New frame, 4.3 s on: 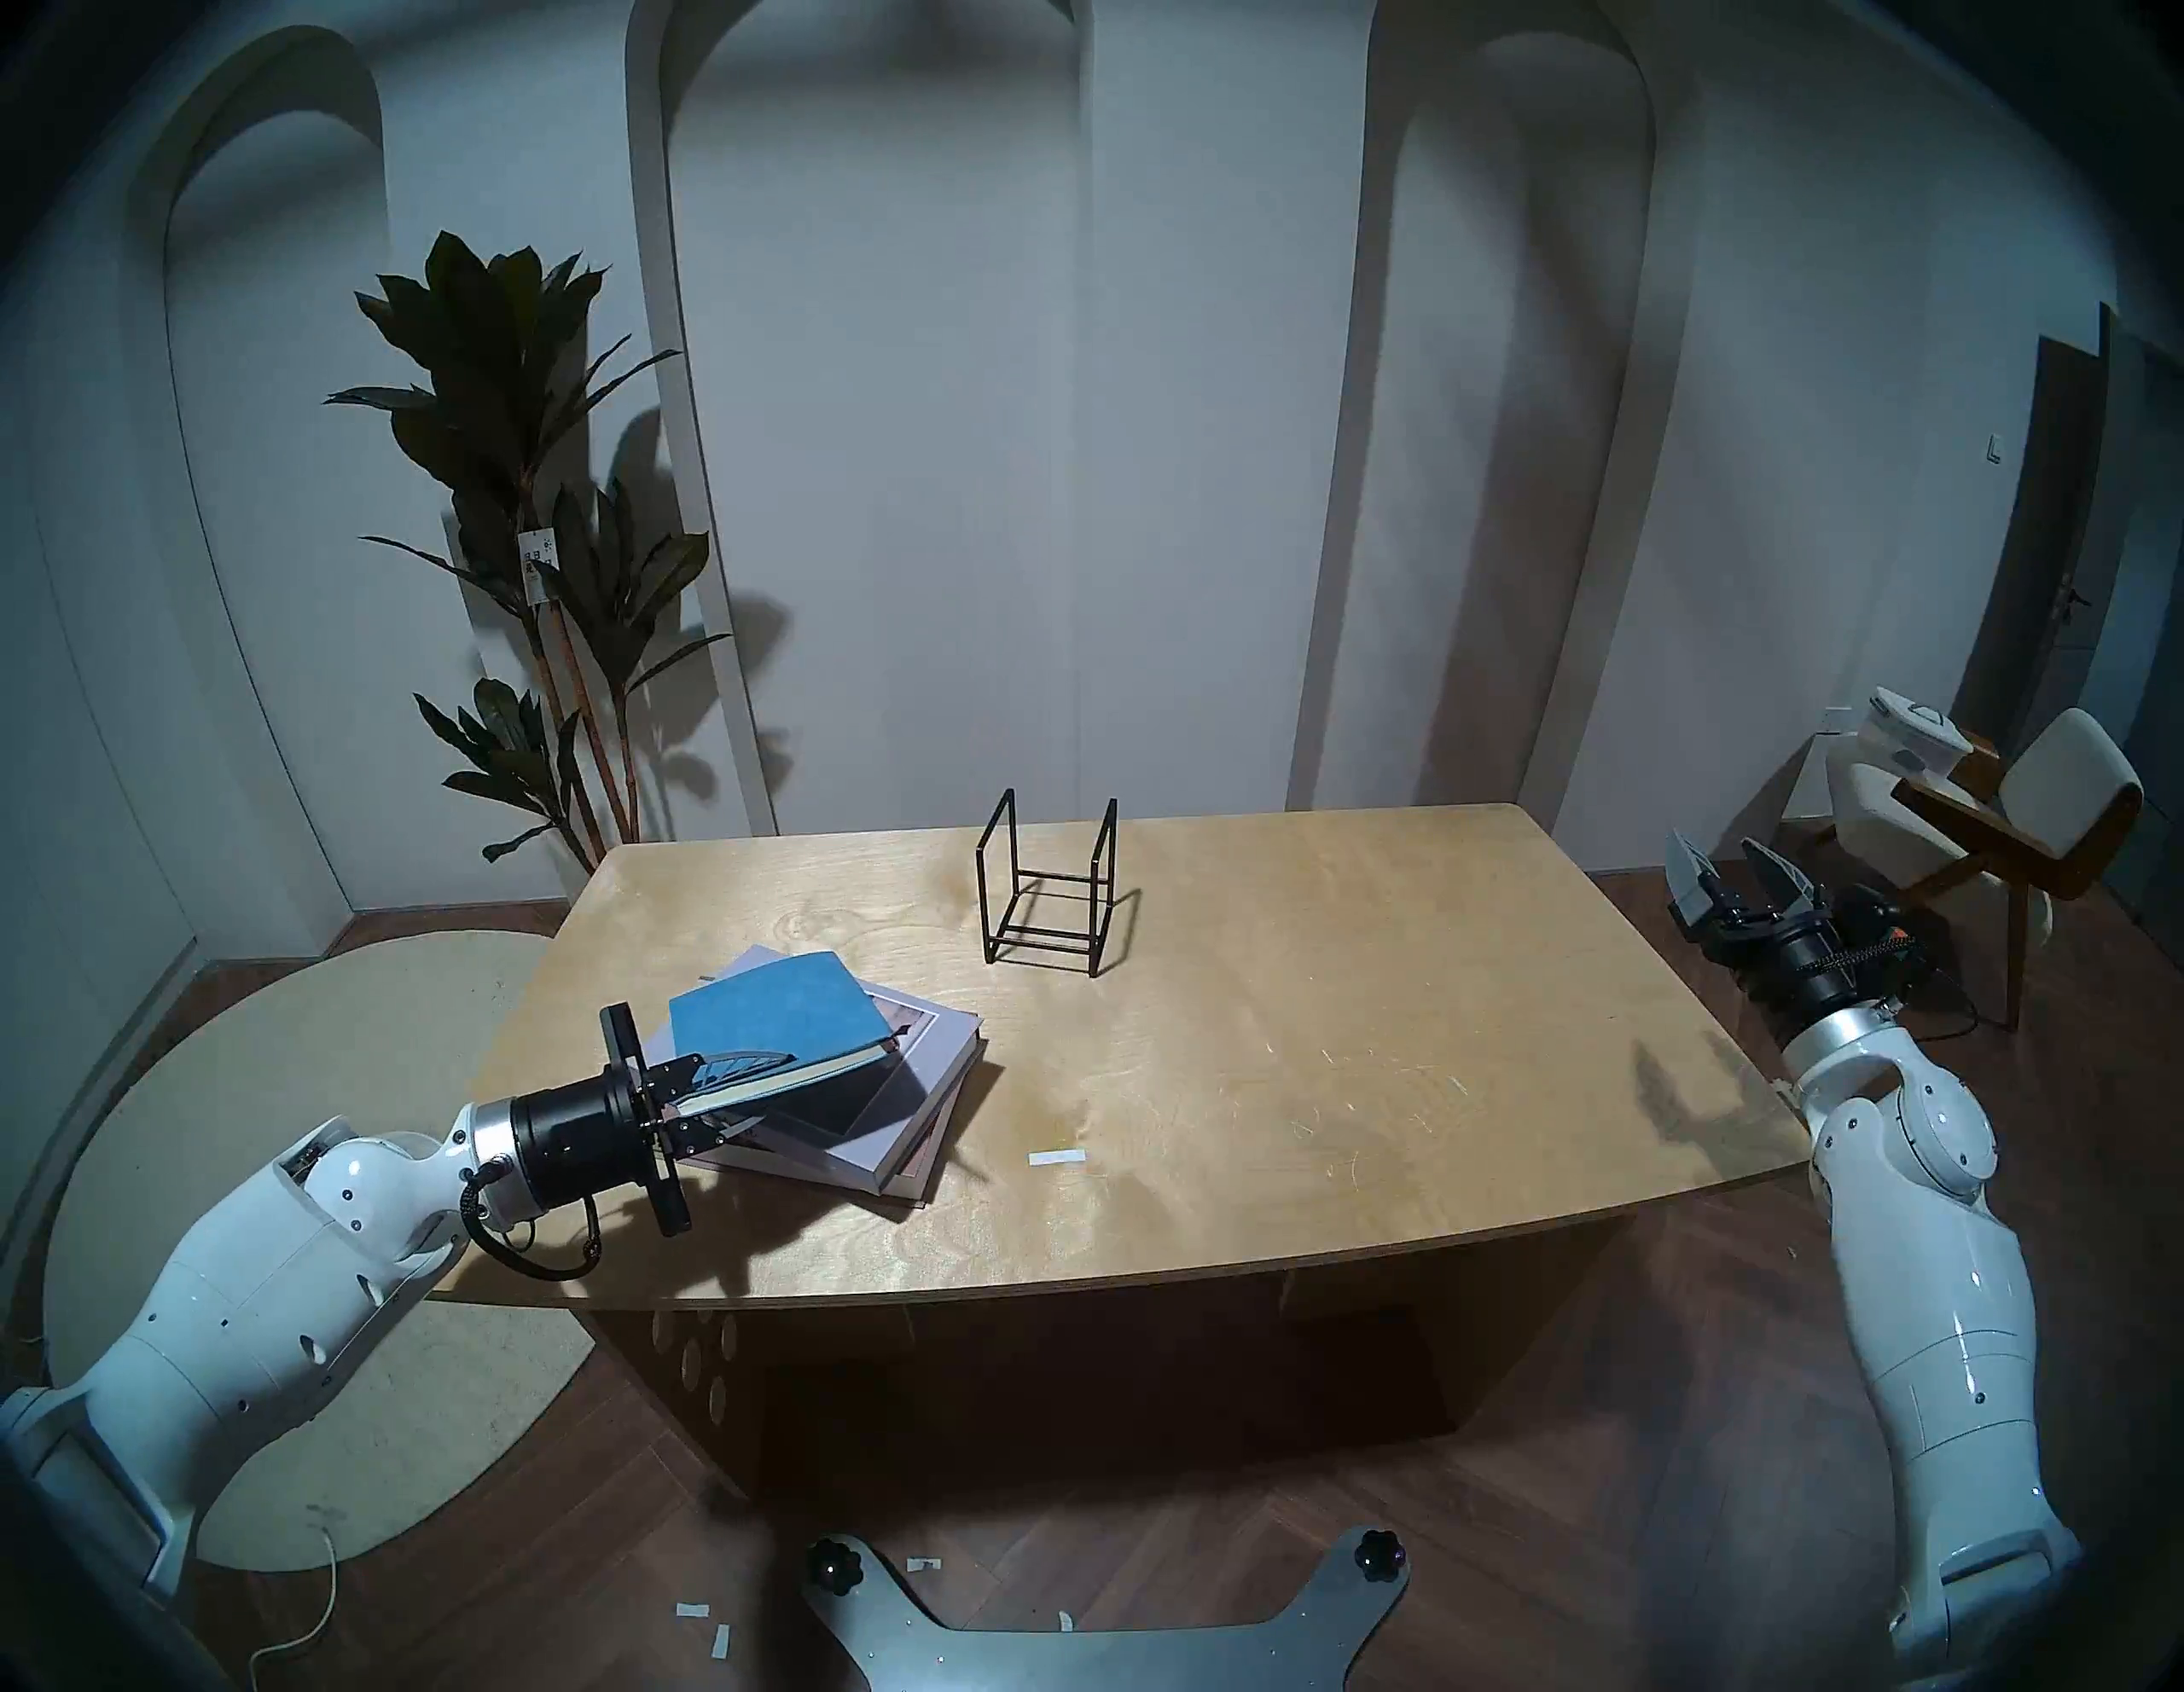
robot's left gripper: (799, 1085)/(792, 1063) (797, 1124)/(789, 1084) (770, 1102)/(755, 986) (807, 1217)/(799, 1097) (907, 951)/(857, 848) (933, 680)/(872, 650) (963, 644)/(902, 662) (1013, 652)/(936, 660) (982, 629)/(893, 611) (979, 632)/(890, 596) (990, 621)/(903, 581)

